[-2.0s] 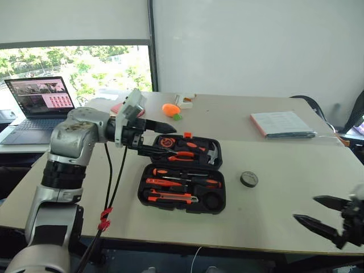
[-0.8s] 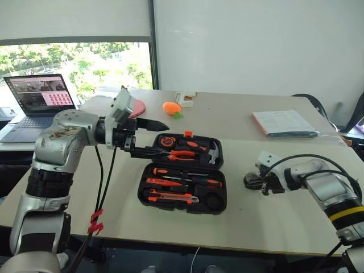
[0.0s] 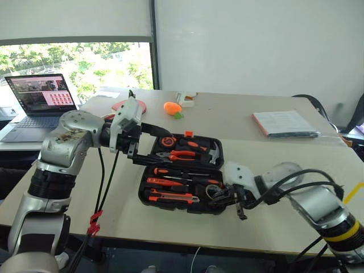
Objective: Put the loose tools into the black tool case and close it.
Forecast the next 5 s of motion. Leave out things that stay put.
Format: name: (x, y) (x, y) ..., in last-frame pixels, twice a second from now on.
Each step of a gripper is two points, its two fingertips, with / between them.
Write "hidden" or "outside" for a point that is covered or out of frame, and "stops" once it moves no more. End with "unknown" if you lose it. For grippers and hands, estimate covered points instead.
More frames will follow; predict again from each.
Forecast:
black tape roll: (214, 192) (212, 201) (213, 201) (213, 201) (213, 201) (216, 202) (218, 230) (218, 230) (218, 230) (219, 230) (219, 227)
black tool case with orange latch: (183, 175) (183, 175) (183, 175) (183, 175) (183, 175) (184, 176) (183, 198) (183, 198) (183, 198) (183, 198) (184, 194)
left gripper: (173, 136)/(172, 163) (173, 137)/(173, 164) (173, 141)/(172, 168) (161, 156)/(160, 172) (142, 176)/(140, 179) (143, 181)/(142, 184) (138, 204)/(137, 207) (117, 178)/(125, 191) (142, 172)/(140, 174) (150, 171)/(149, 174) (152, 168)/(151, 171)
right gripper: (212, 196)/(208, 204) (209, 198)/(210, 209) (214, 183)/(211, 206) (223, 178)/(220, 191) (229, 187)/(228, 189) (227, 188)/(227, 191) (230, 210)/(230, 214) (255, 187)/(247, 202) (243, 171)/(232, 178) (228, 174)/(225, 177) (224, 171)/(224, 174)

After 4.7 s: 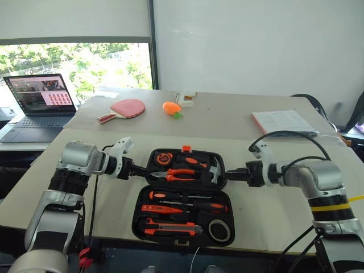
black tape roll: (219, 230) (219, 225) (218, 220) (219, 217) (217, 216) (212, 218) hidden hidden hidden hidden hidden
black tool case with orange latch: (184, 198) (185, 191) (185, 184) (186, 179) (186, 180) (179, 193) (178, 202) (179, 203) (178, 203) stops
left gripper: (152, 171)/(151, 174) (152, 167)/(151, 169) (151, 162)/(150, 165) (150, 158)/(150, 161) (148, 159)/(148, 163) (135, 172)/(136, 190) (109, 182)/(113, 205) (138, 169)/(138, 175) (155, 165)/(154, 168) (166, 165)/(165, 167) (176, 169)/(175, 172)
right gripper: (223, 173)/(223, 176) (225, 170)/(225, 172) (226, 166)/(226, 169) (228, 165)/(228, 168) (230, 168)/(229, 172) (231, 181)/(228, 198) (236, 207)/(233, 239) (220, 232)/(219, 242) (217, 232)/(216, 235) (218, 226)/(218, 228) (216, 221)/(216, 223)

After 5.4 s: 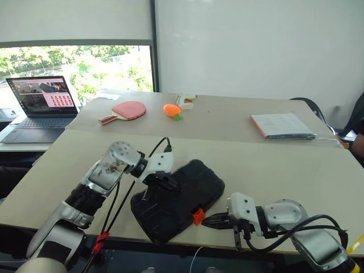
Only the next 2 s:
left gripper: (180, 187)/(179, 190) (181, 187)/(179, 190) (181, 187)/(179, 190) (174, 178)/(174, 186) (160, 163)/(163, 179)
right gripper: (201, 222)/(201, 224) (197, 221)/(197, 224) (197, 219)/(197, 221) (212, 206)/(212, 213) (234, 191)/(232, 205)

